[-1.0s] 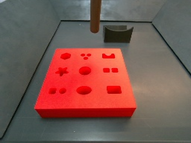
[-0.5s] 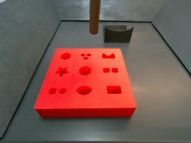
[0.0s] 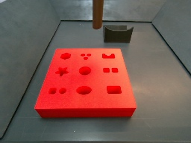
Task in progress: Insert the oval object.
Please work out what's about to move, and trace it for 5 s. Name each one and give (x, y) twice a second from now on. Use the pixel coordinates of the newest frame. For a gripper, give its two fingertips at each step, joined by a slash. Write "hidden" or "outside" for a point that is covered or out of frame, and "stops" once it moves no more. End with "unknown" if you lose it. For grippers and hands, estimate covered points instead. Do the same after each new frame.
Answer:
brown oval peg: (98, 10) (104, 8) (110, 8) (116, 10) (113, 12) (110, 14) (101, 23) (92, 32) (87, 39) (83, 45) (80, 50)
gripper: outside outside outside outside outside outside outside (91, 18)/(94, 11) (83, 27)/(87, 18) (78, 38)/(80, 29) (75, 43)/(78, 32)

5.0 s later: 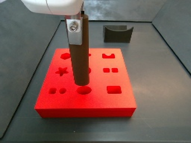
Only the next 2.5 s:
brown oval peg: (80, 50) (82, 54) (80, 59) (84, 63) (81, 65) (79, 71)
gripper: (75, 43)/(78, 32) (78, 48)/(81, 37) (76, 52)/(79, 42) (81, 56)/(83, 46) (77, 58)/(79, 47) (76, 63)/(78, 52)

